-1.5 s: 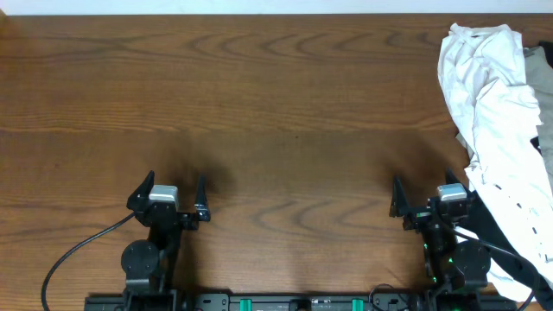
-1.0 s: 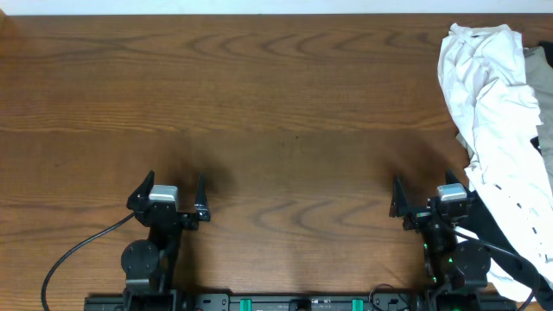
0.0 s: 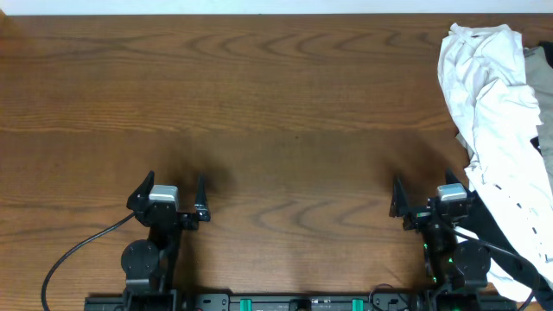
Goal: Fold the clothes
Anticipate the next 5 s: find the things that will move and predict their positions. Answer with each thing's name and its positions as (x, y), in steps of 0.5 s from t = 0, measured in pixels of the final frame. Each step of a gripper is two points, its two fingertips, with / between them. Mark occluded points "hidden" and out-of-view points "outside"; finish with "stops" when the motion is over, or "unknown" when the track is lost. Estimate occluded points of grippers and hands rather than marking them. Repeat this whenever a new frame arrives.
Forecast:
white Puma T-shirt: (504, 138) (504, 138) (504, 138) (504, 138) (504, 138) (504, 138) (484, 138) (440, 134) (414, 133) (406, 139) (401, 140)
robot's left gripper: (155, 176)/(201, 180) (155, 176)/(201, 180) (162, 178)/(205, 180) (154, 170)/(199, 164) (155, 166)/(200, 160) (156, 166)/(201, 160) (158, 166)/(202, 159) (158, 165)/(202, 159) (158, 165)/(202, 159) (160, 153)/(203, 147) (223, 134)/(261, 136)
robot's right gripper: (397, 176)/(444, 170) (395, 176)/(441, 170) (403, 179)/(447, 181) (413, 165)/(460, 173) (476, 157)/(511, 176) (483, 174)/(504, 188) (479, 138)/(479, 138) (350, 139)/(351, 139) (298, 184)/(298, 184) (311, 212)/(320, 209) (353, 149)/(376, 147)

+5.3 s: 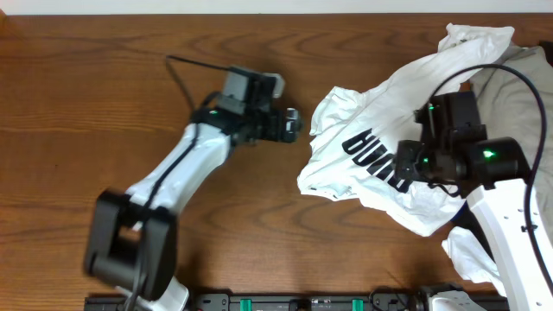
white Puma T-shirt: (401, 140) (401, 140) (399, 138) (369, 125) (316, 110) (295, 107) (283, 105) (283, 105) (283, 105) (281, 107) (276, 111)
robot's left gripper: (273, 118)/(307, 125) (305, 123)/(334, 126) (324, 127)/(324, 127) (253, 68)/(254, 68) (157, 23)/(158, 22) (176, 82)/(204, 62) (247, 166)/(280, 148) (302, 196)/(337, 186) (300, 208)/(336, 193) (312, 202)/(336, 190) (293, 212)/(294, 212)
robot's right gripper: (395, 161)/(418, 165) (401, 163)/(424, 168) (401, 164)/(424, 169) (401, 165)/(424, 169) (401, 165)/(424, 169) (401, 164)/(428, 169) (417, 161)/(452, 168) (424, 165)/(459, 172) stops

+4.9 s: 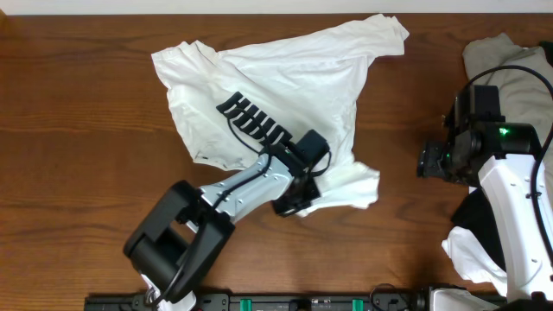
white Puma T-shirt: (278, 110) (259, 116) (245, 120) (244, 125) (243, 131) (287, 133) stops
robot's left gripper: (306, 208)/(307, 208) (201, 199)/(203, 198) (174, 193)/(176, 192) (174, 191)/(177, 189) (165, 186)/(168, 184) (163, 160)/(166, 158) (169, 146)/(172, 144) (170, 152)/(174, 150) (170, 153)/(174, 150) (170, 153)/(174, 150) (157, 147)/(161, 144)
robot's right gripper: (422, 167)/(457, 174) (421, 166)/(457, 173) (380, 137)/(412, 137) (352, 137)/(373, 135) (374, 138)/(374, 138) (440, 105)/(444, 106) (416, 140)/(426, 143) (373, 168)/(383, 167) (376, 175)/(393, 172) (389, 191)/(389, 191) (430, 140)/(430, 140)

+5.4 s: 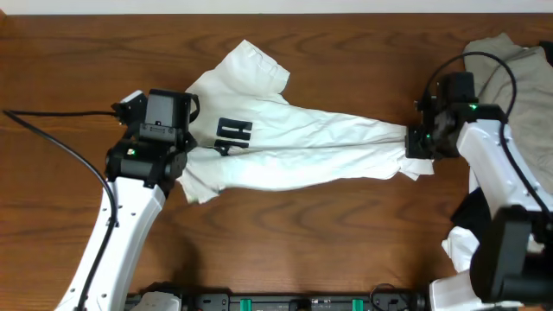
white Puma T-shirt: (283, 135) (278, 135) (276, 135) (276, 135) (276, 135) (277, 135) (274, 136) stops
robot's left gripper: (158, 140)/(163, 137) (174, 138)/(179, 135) (172, 171)/(178, 168) (172, 173)/(179, 169) (173, 172)/(180, 167) (173, 171)/(180, 167) (180, 190)/(193, 183) (179, 212)/(205, 196) (181, 199)/(204, 183) (190, 201)/(207, 188) (197, 196)/(198, 196)
robot's right gripper: (415, 149)/(415, 149) (408, 115)/(419, 116) (393, 161)/(403, 162) (387, 171)/(398, 171) (389, 160)/(400, 160) (393, 161)/(393, 161) (417, 162)/(417, 162) (418, 166)/(418, 166) (421, 166)/(421, 166) stops

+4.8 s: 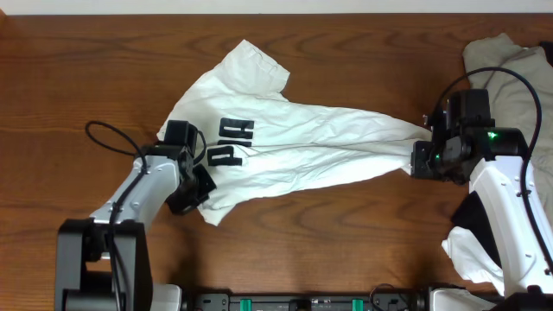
white Puma T-shirt: (270, 138) (270, 134) (276, 142) (292, 155) (304, 102) (285, 17) (298, 86) (305, 128) stops
robot's left gripper: (202, 200)/(202, 200) (185, 169)/(185, 169) (156, 143)/(157, 143) (155, 108)/(156, 108) (179, 5)/(180, 5) (126, 7)/(127, 7) (192, 156)/(193, 155) (197, 204)/(205, 201) (193, 214)/(204, 209) (183, 214)/(198, 208) (189, 222)/(206, 217)
robot's right gripper: (421, 166)/(421, 166) (431, 165)/(431, 165) (474, 146)/(474, 146) (477, 119)/(477, 119) (456, 48)/(456, 48) (495, 38)/(495, 38) (451, 161)/(451, 161) (438, 190)/(447, 192) stops

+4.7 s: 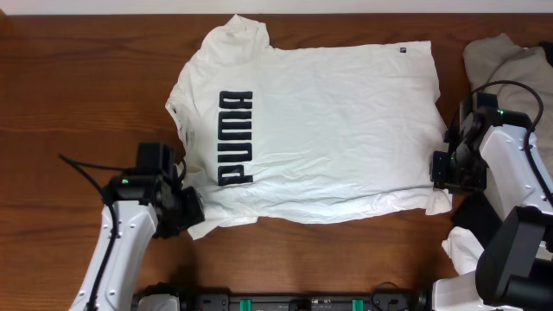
robot's left gripper: (185, 222)/(202, 215) (189, 213)/(206, 208) (194, 214)/(208, 210) (203, 214)/(210, 212) (219, 222)/(220, 221) (212, 226)/(213, 226) (202, 216)/(203, 215) stops
robot's right gripper: (436, 188)/(448, 191) (436, 188)/(448, 191) (436, 188)/(448, 190) (436, 188)/(448, 190) (436, 188)/(448, 190) (441, 193)/(454, 197) (428, 204)/(440, 208) (423, 190)/(423, 190) (424, 200)/(427, 201) (434, 194)/(440, 197) (425, 207)/(435, 211)

